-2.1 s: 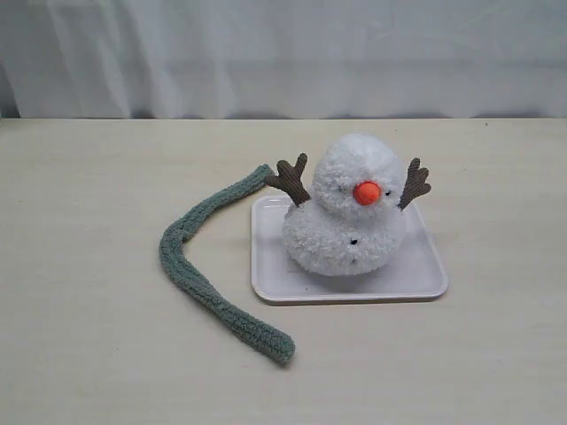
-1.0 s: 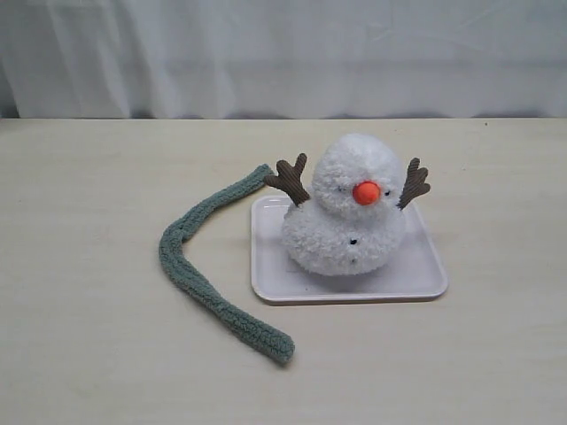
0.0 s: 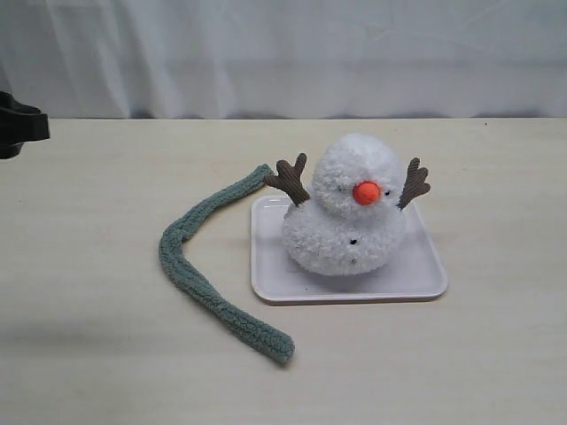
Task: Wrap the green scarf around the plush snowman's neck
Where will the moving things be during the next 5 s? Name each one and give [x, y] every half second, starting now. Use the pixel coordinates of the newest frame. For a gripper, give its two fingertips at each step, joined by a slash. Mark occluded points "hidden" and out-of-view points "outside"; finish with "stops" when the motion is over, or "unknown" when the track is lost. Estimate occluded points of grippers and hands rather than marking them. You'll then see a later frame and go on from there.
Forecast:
green scarf: [213, 264] [213, 264] [213, 264] [214, 264] [210, 209] [284, 105] [388, 125] [409, 161] [377, 181] [362, 192] [356, 195]
robot's left gripper: [0, 122]/[48, 122] [106, 155]/[154, 168] [154, 218]/[194, 235] [164, 245]/[196, 258] [182, 194]/[184, 194] [241, 29]/[242, 31] [388, 43]/[390, 46] [417, 127]/[417, 130] [373, 117]/[372, 119] [349, 110]/[345, 131] [362, 75]/[364, 115]

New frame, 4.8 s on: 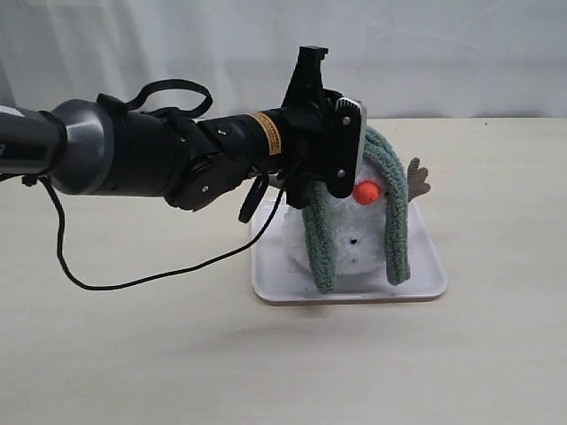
green scarf: [358, 200] [353, 188] [350, 195] [350, 195] [350, 195] [350, 195] [350, 195] [350, 195] [351, 194] [353, 190] [353, 186]
robot's left gripper: [360, 104]/[355, 141] [343, 81]/[350, 120] [344, 100]/[350, 138] [334, 104]/[342, 142] [327, 115]/[334, 153] [382, 123]/[380, 167] [395, 125]/[392, 168] [395, 134]/[386, 175] [396, 149]/[385, 187] [409, 135]/[409, 135] [405, 109]/[405, 110]

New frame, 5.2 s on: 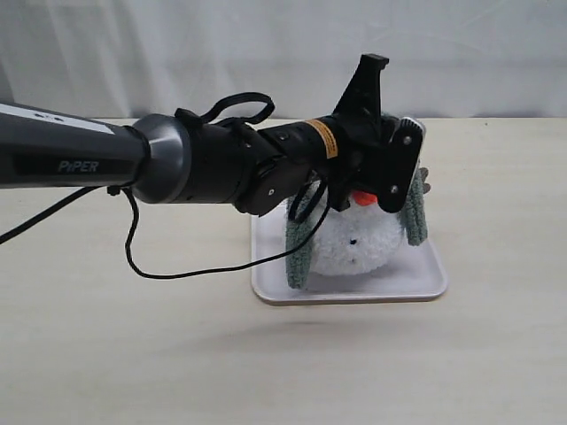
robot's left gripper: [404, 128]/[404, 129] [405, 133]/[402, 143] [375, 76]/[385, 126] [332, 46]/[369, 76] [186, 28]/[199, 37] [169, 44]/[169, 44] outside outside outside outside outside

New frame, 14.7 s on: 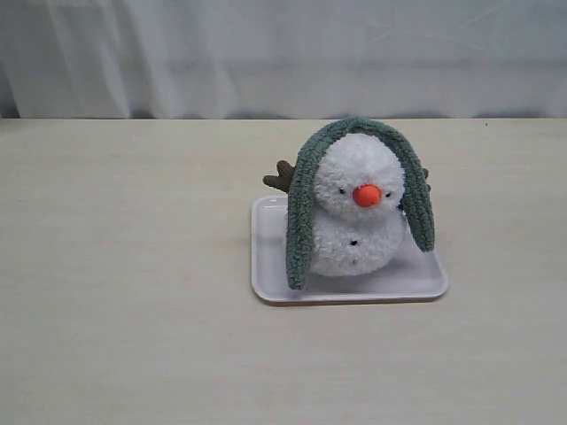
green scarf: [355, 188] [355, 188] [355, 188] [355, 188] [355, 188] [355, 194] [356, 193] [356, 193] [355, 193] [353, 199] [354, 205]
robot's right gripper: outside outside [463, 94]/[492, 97] [374, 88]/[393, 81] [365, 126]/[382, 116] [369, 147]/[373, 145] [379, 144]/[399, 135] [415, 197]/[439, 187] [401, 211]/[418, 205] [393, 213]/[395, 212] [406, 237]/[409, 237]

